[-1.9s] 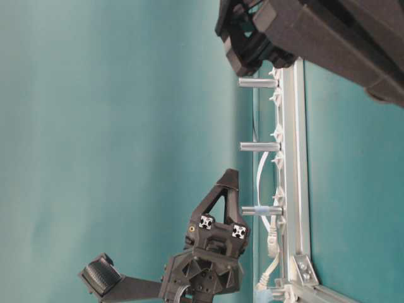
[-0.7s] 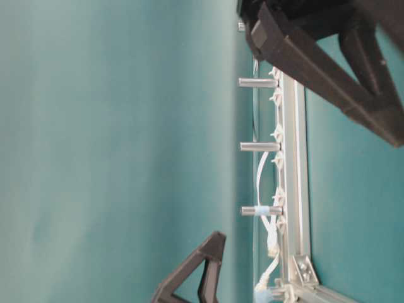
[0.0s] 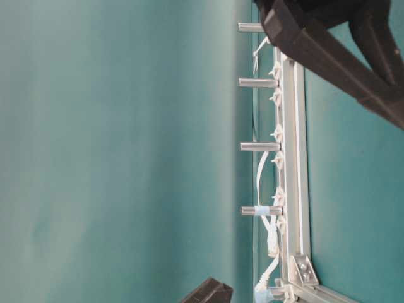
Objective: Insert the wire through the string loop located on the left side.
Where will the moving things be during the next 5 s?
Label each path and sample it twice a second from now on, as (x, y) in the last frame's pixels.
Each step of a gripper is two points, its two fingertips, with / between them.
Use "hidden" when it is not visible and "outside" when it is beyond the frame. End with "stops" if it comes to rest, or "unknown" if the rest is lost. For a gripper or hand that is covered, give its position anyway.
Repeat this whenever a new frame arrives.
left gripper: (215, 278)/(229, 287) (221, 283)/(235, 291) (225, 286)/(239, 293) (226, 287)/(241, 294) (227, 287)/(241, 295) (228, 288)/(243, 296) (233, 290)/(247, 300) (231, 299)/(245, 302) outside outside outside

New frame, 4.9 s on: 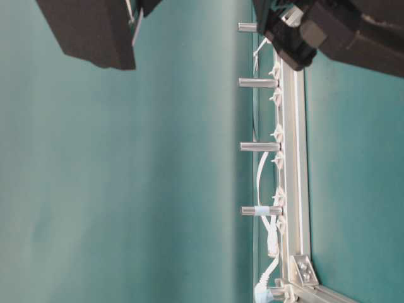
black USB cable: hidden hidden hidden hidden (401, 68) (400, 87) (393, 119) (389, 129) (378, 153) (385, 166) (392, 190)
right gripper: outside outside outside outside (403, 144)/(403, 149) (403, 148)/(403, 153) (401, 158)/(395, 164) (397, 163)/(390, 168) (387, 188)/(379, 194) (395, 219)/(387, 224) (401, 267)/(393, 271)

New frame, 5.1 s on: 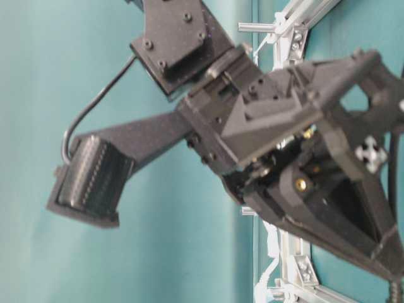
black USB cable: (393, 196) (399, 215) hidden hidden hidden hidden hidden hidden (399, 246) hidden hidden
right gripper: (401, 276)/(393, 280) (403, 302)/(399, 302) outside outside outside outside outside outside outside outside outside

